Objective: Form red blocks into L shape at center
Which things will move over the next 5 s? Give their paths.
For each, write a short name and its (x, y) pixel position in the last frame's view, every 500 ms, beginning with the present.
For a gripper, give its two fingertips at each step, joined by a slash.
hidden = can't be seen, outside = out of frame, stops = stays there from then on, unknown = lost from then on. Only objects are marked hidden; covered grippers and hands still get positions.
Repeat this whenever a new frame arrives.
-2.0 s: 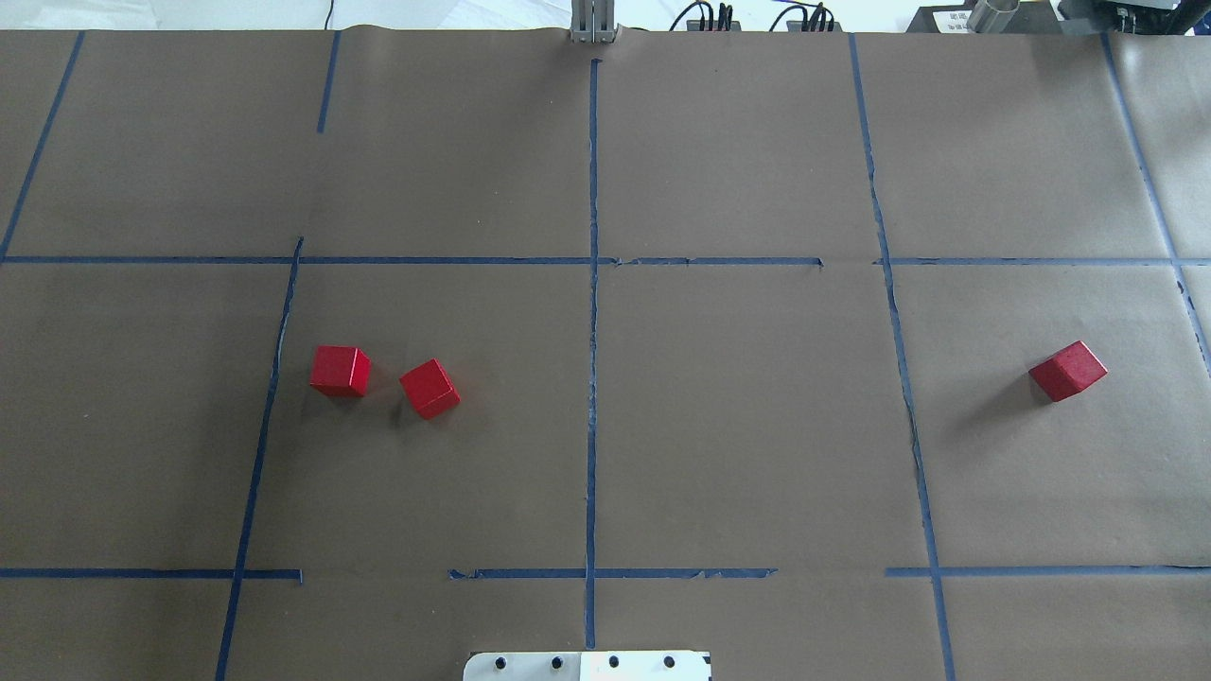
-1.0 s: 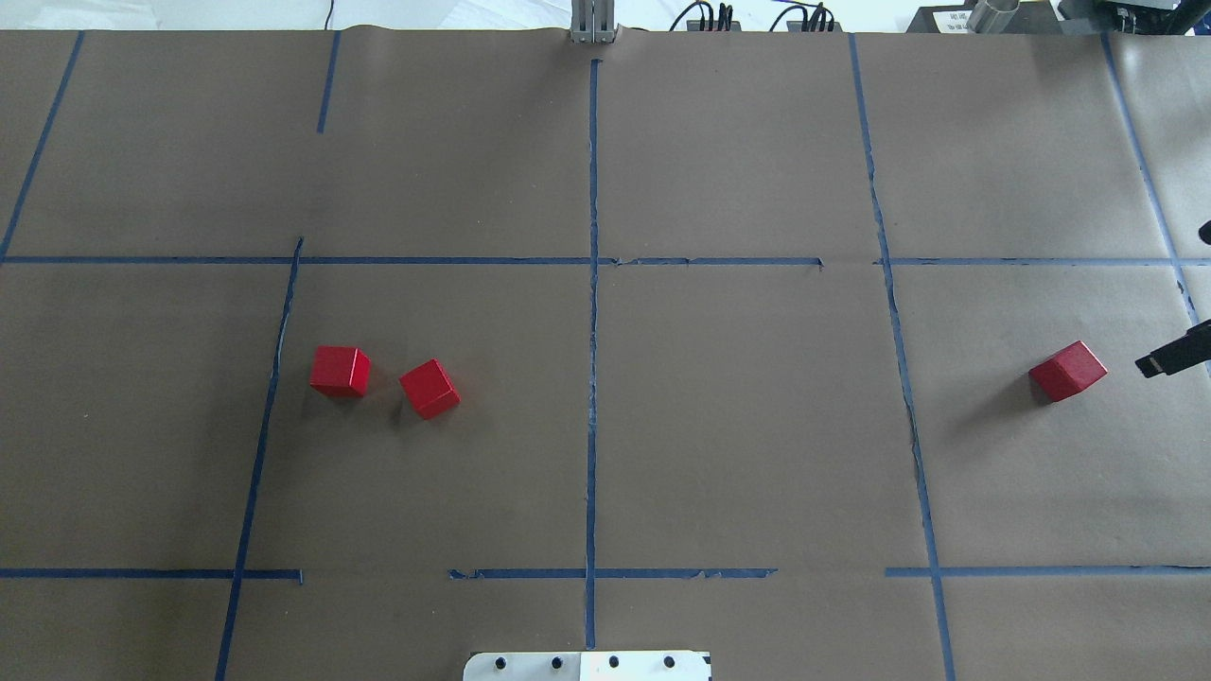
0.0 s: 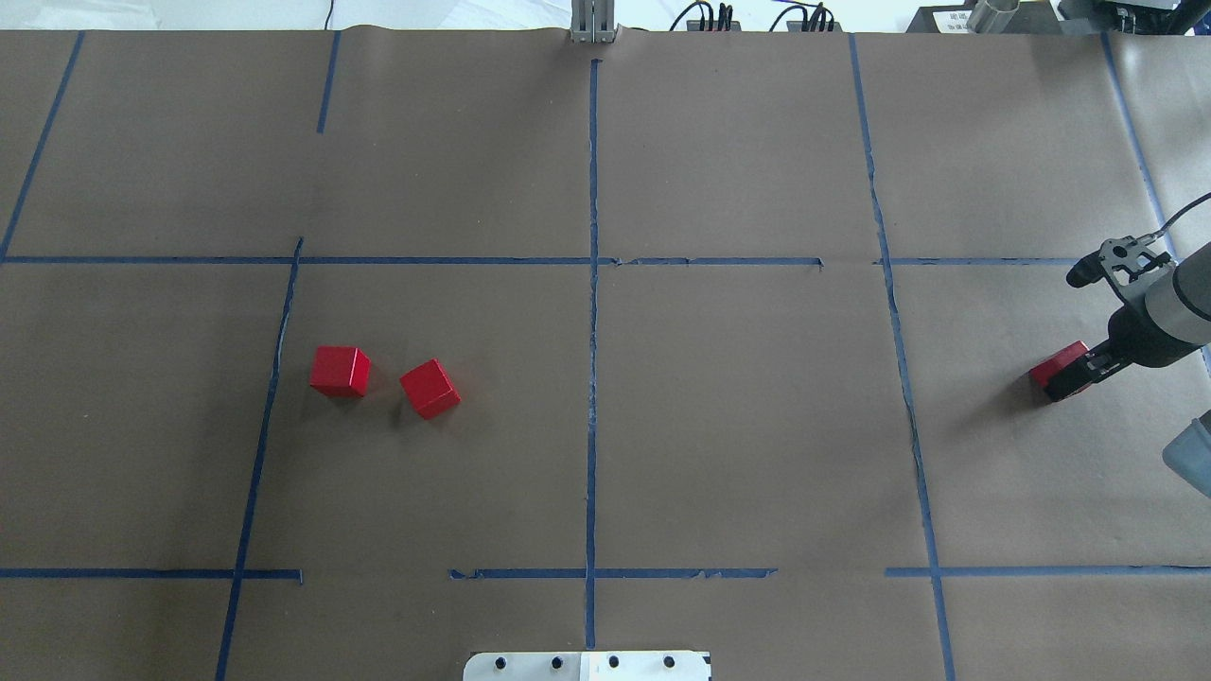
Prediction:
red cube: (1067, 371) (1058, 361) (1048, 352) (935, 333) (753, 344) (646, 373) (598, 385) stops
robot's right gripper: (1048, 394)/(1099, 367) (1050, 398)/(1086, 378) (1031, 383)/(1062, 366) (915, 361)/(952, 355) (725, 363)/(768, 366) (603, 395)/(646, 401) (575, 408)/(617, 413) (571, 406)/(613, 411) (566, 407)/(613, 413) (546, 394)/(616, 402) (573, 283)/(647, 292)

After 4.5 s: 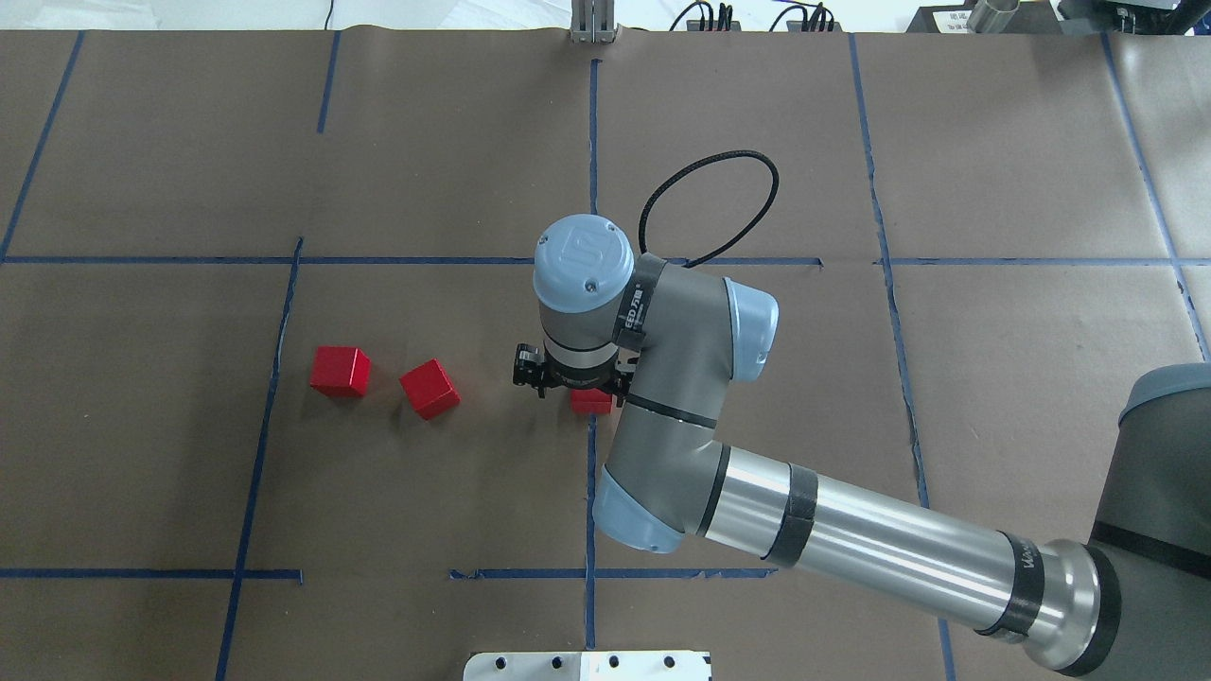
robot's left gripper: outside outside outside outside outside (77, 269)/(150, 277) (285, 348)/(364, 330) (370, 379)/(437, 336) (386, 400)/(448, 357) (387, 415)/(448, 375) (398, 415)/(448, 383)
robot's right gripper: (544, 391)/(615, 399) (578, 276)/(653, 285) (765, 173)/(839, 169) (1021, 154)/(1086, 135) outside outside stops

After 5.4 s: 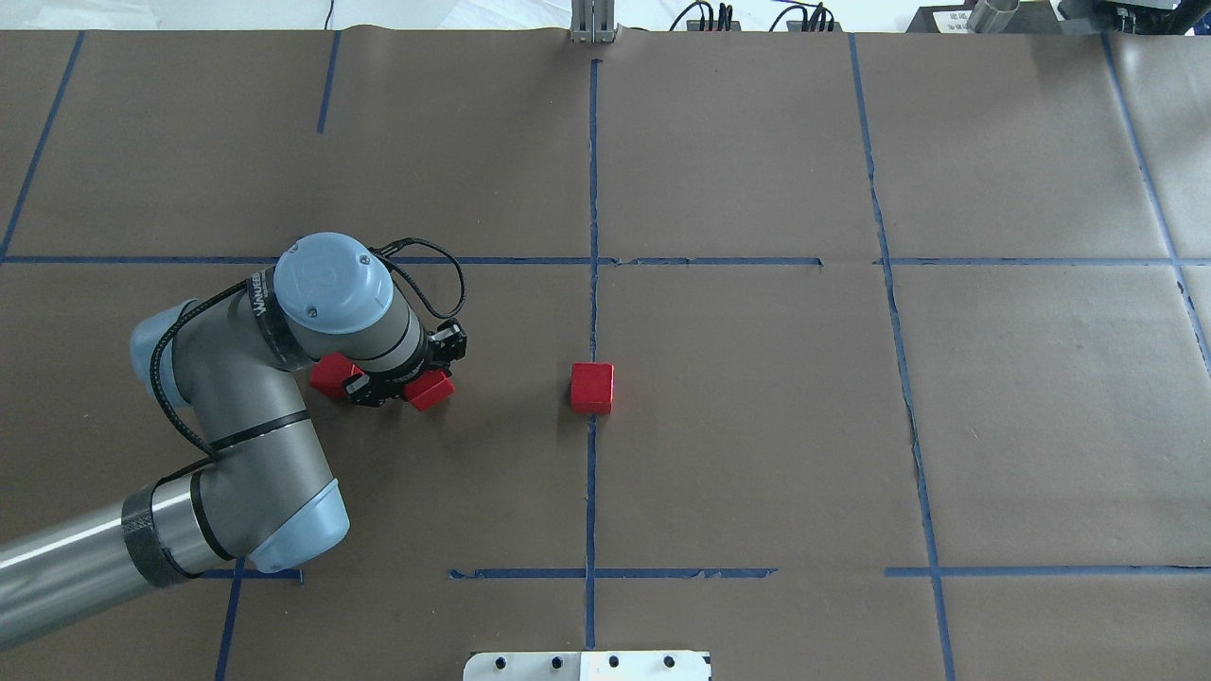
red cube: (424, 384) (477, 355) (530, 326) (570, 313) (584, 333) (591, 345) stops
robot's left gripper: (410, 396)/(446, 374) (444, 357)/(484, 344) (508, 319)/(549, 315) (558, 315)/(598, 313) (571, 338)/(610, 337) (572, 349)/(611, 349) (575, 355)/(614, 356) (575, 356)/(614, 358) (575, 356)/(614, 358) (567, 355)/(621, 357) (549, 328)/(619, 327)

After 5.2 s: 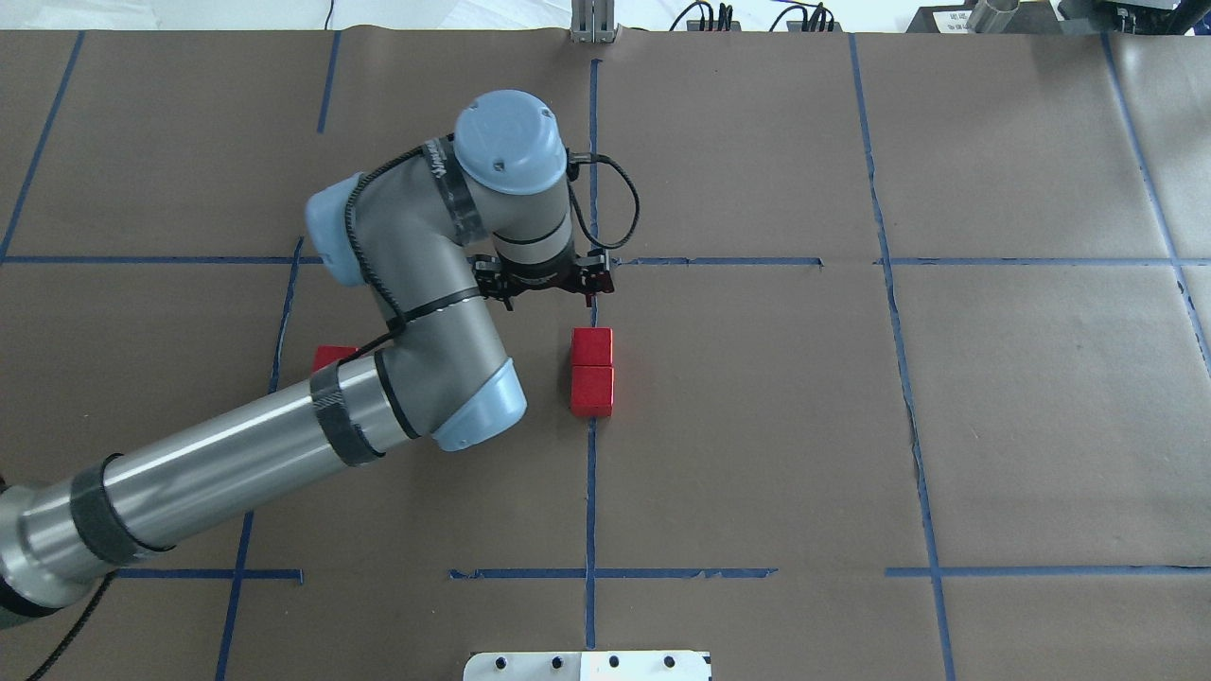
red cube: (341, 371) (341, 371) (341, 371) (341, 371) (347, 373) (371, 361) (403, 339) (441, 335) (484, 337) (521, 337) (539, 347)
robot's left gripper: (513, 308)/(585, 305) (355, 296)/(429, 300) (284, 322)/(354, 331) (302, 352)/(370, 361) (322, 372)/(383, 378) (345, 364)/(387, 369) (381, 339)/(423, 329) (434, 358)/(457, 321) (478, 361)/(482, 320) (520, 366)/(520, 327) (537, 376)/(538, 338)

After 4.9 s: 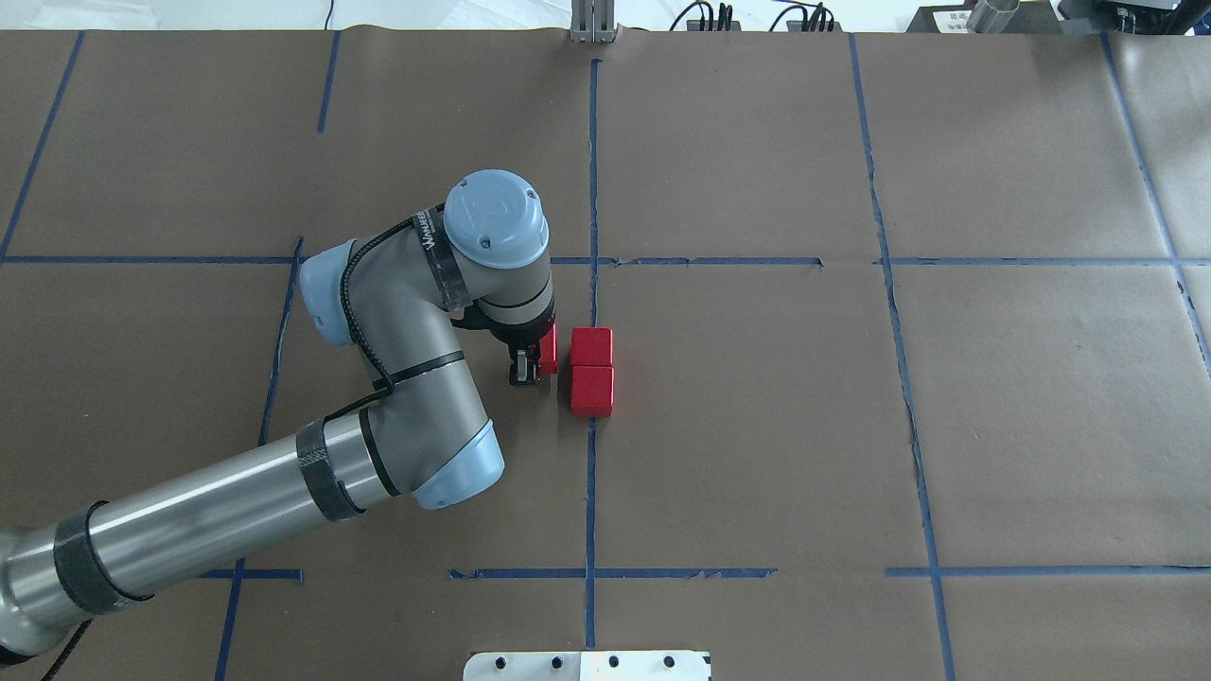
robot's left gripper: (532, 376)/(533, 337) (547, 377)/(547, 339) (550, 381)/(550, 343) (549, 382)/(549, 344) (547, 379)/(548, 341) (548, 379)/(549, 337) (549, 386)/(555, 323) (526, 385)/(547, 316) (388, 370)/(450, 313) (192, 311)/(281, 299) outside/(23, 265)

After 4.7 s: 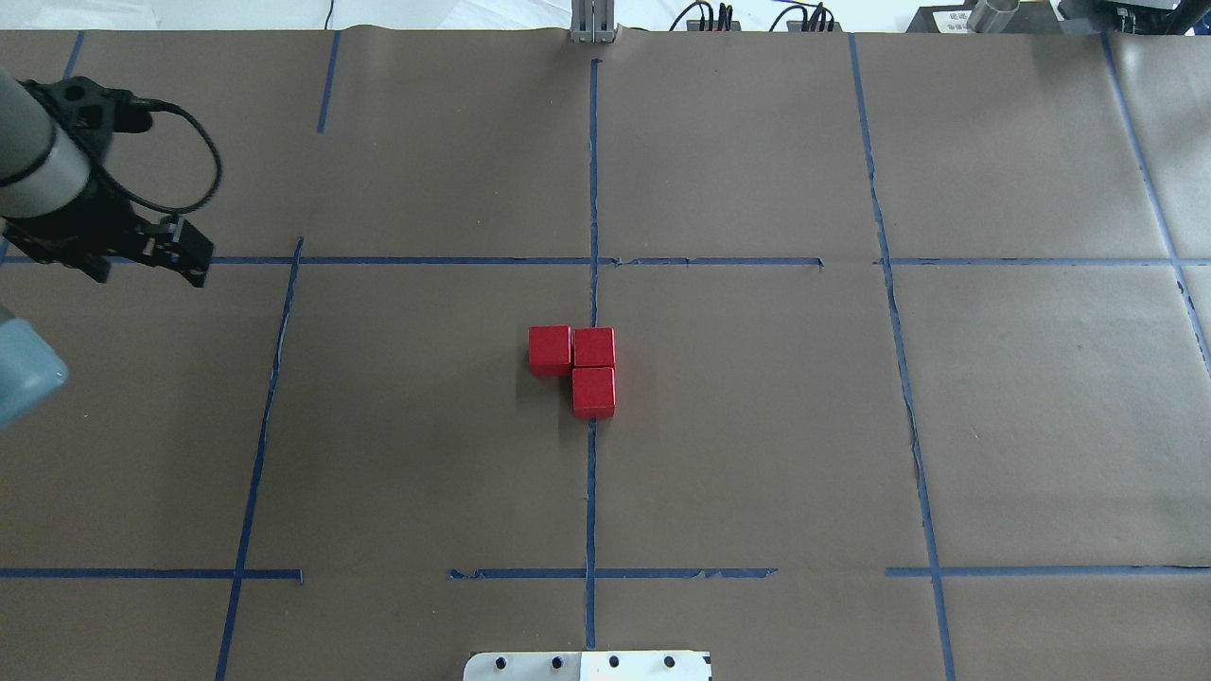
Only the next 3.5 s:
robot's left gripper: (108, 278)/(197, 282) outside outside outside stops

